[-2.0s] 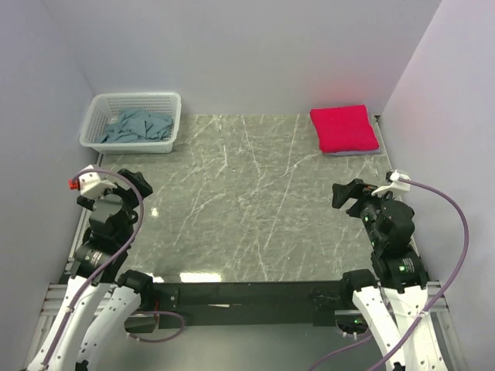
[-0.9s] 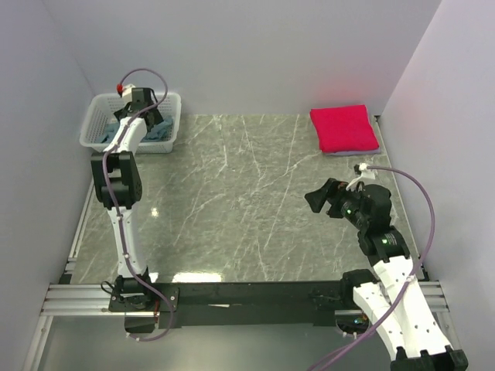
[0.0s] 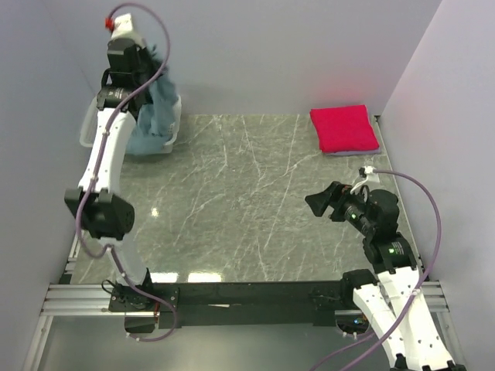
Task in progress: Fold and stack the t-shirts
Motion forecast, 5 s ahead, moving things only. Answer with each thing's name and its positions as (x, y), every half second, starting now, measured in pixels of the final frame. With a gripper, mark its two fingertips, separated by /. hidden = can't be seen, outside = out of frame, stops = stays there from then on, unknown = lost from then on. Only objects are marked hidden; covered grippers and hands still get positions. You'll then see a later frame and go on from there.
blue-grey t-shirt: (151, 111) (199, 128) (258, 213) (267, 226) (268, 226) (268, 226) (268, 226) (268, 226) (268, 226) (262, 208) (254, 184)
robot's left gripper: (156, 62)/(156, 62) (213, 53)/(213, 53) (293, 171)/(306, 187) (206, 182)/(227, 178) (193, 187)/(205, 182) (196, 195)/(207, 192) (200, 191)/(208, 188) (203, 189)/(210, 186) (205, 194)/(209, 192) (197, 172)/(197, 172) (186, 159)/(186, 159)
robot's right gripper: (306, 197)/(325, 199) (310, 184)/(331, 185) (319, 179)/(342, 184) (310, 188)/(331, 192) (291, 202)/(312, 203) (293, 203)/(314, 204) (293, 202)/(314, 204) (293, 202)/(314, 203) (293, 203)/(314, 204) (297, 211)/(319, 214) (295, 221)/(311, 223)

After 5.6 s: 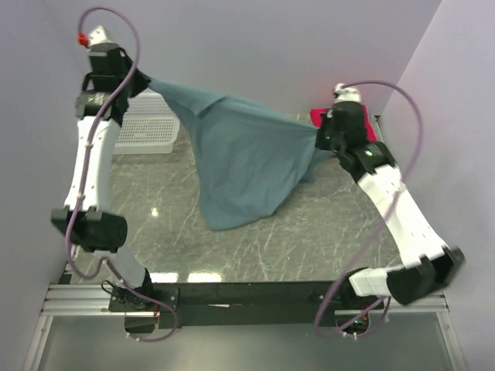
blue-grey t-shirt: (244, 152) (244, 177) (244, 197) (244, 197) (246, 191) (248, 154) (227, 96) (247, 172) (251, 190) (250, 192) (253, 194)
robot's left gripper: (147, 77)/(147, 77) (148, 177)/(148, 177) (151, 206)/(151, 206) (151, 205)/(151, 205) (150, 204)/(150, 204) (125, 99)/(125, 99) (67, 23)/(67, 23) (136, 176)/(136, 176) (128, 215)/(128, 215) (126, 205)/(126, 205) (129, 205)/(129, 205)
robot's right gripper: (320, 134)/(320, 134) (312, 220)/(325, 224) (298, 196)/(312, 201) (289, 161)/(303, 166) (302, 181)/(302, 181) (323, 108)/(323, 108) (380, 51)/(380, 51) (348, 192)/(348, 192) (357, 220)/(360, 225) (332, 201)/(343, 212) (293, 200)/(305, 205)

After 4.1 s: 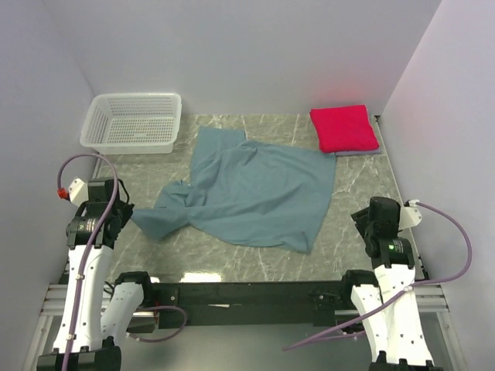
blue-grey t-shirt: (249, 192) (250, 192) (254, 195) (258, 197) (258, 198) (258, 199) (258, 199) (258, 199) (252, 196) (247, 196) (247, 198)
robot's left gripper: (125, 211)/(125, 211) (127, 204)/(127, 204) (129, 205)/(129, 205) (142, 213)/(142, 213) (147, 235)/(152, 228) (145, 211)/(155, 197) (194, 151)/(197, 149) (203, 161)/(203, 161) (200, 148)/(201, 148) (192, 142)/(192, 142) (192, 141)/(193, 141)
robot's right gripper: (359, 214)/(366, 227) (310, 208)/(323, 216) (295, 201)/(307, 207) (334, 202)/(345, 213) (296, 191)/(310, 197) (269, 207)/(283, 208) (266, 224)/(277, 223) (265, 231)/(276, 228) (266, 235)/(277, 232) (275, 254)/(287, 252) (294, 280)/(308, 280)

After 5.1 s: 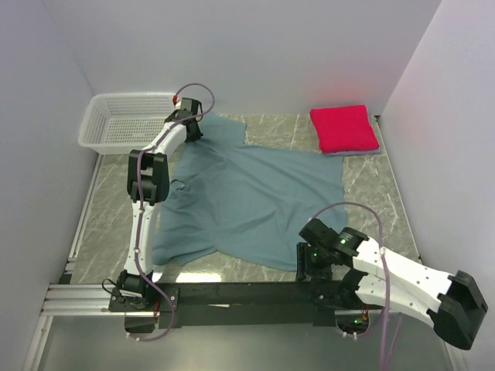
robot's left gripper: (192, 141)/(194, 140) (193, 142)/(201, 139) (202, 158)/(204, 158) (202, 154)/(204, 154) (200, 153)/(204, 152) (199, 149)/(206, 147) (194, 144)/(211, 140) (217, 171)/(237, 170) (206, 183)/(225, 182) (206, 183)/(225, 183) (201, 183)/(220, 182)
robot's right gripper: (297, 281)/(311, 282) (271, 244)/(283, 244) (257, 242)/(268, 238) (271, 258)/(282, 254) (283, 268)/(296, 264) (287, 272)/(302, 269) (296, 242)/(312, 245) (318, 238)/(332, 244) (325, 244)/(331, 247) (337, 250)/(337, 250) (343, 252)/(345, 253)

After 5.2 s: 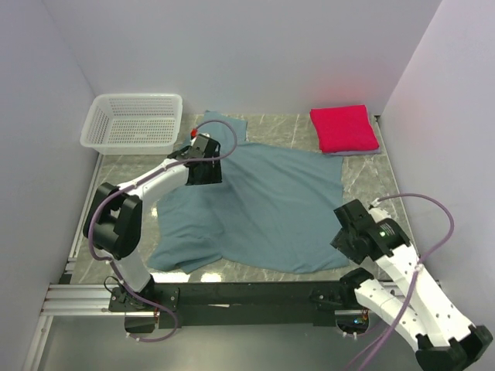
robot's left gripper: (198, 182)/(216, 180) (178, 191)/(191, 187) (173, 208)/(184, 203) (168, 203)/(182, 197) (159, 169)/(175, 161) (156, 172)/(172, 164) (155, 171)/(171, 163) (154, 172)/(170, 164) (154, 181)/(170, 174) (173, 191)/(189, 187) (176, 205)/(191, 202)
robot's right gripper: (337, 246)/(348, 255) (313, 212)/(326, 219) (312, 207)/(325, 213) (258, 213)/(266, 210) (200, 250)/(200, 250) (183, 267)/(183, 267) (186, 271)/(186, 271) (187, 270)/(187, 270) (218, 284)/(218, 284) (241, 217)/(249, 210) (273, 216)/(289, 213)

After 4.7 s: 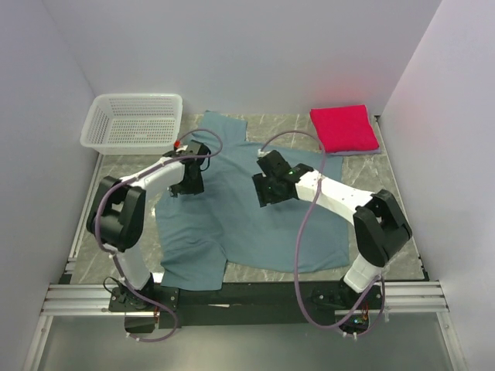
blue-grey t-shirt: (245, 205) (245, 209) (244, 213) (244, 213) (244, 213) (246, 217) (247, 222) stops
robot's left gripper: (177, 196)/(194, 194) (171, 212)/(187, 208) (166, 235)/(182, 229) (173, 194)/(190, 188) (174, 203)/(189, 198) (170, 215)/(185, 209) (165, 220)/(183, 213) (166, 177)/(175, 173) (169, 172)/(180, 169) (175, 172)/(180, 171) (178, 171)/(178, 171)
robot's right gripper: (262, 204)/(276, 200) (274, 219)/(290, 217) (284, 230)/(301, 230) (312, 191)/(326, 197) (321, 200)/(333, 207) (326, 209)/(337, 218) (338, 214)/(349, 225) (343, 175)/(350, 181) (336, 177)/(342, 183) (337, 177)/(343, 182) (336, 171)/(345, 175)

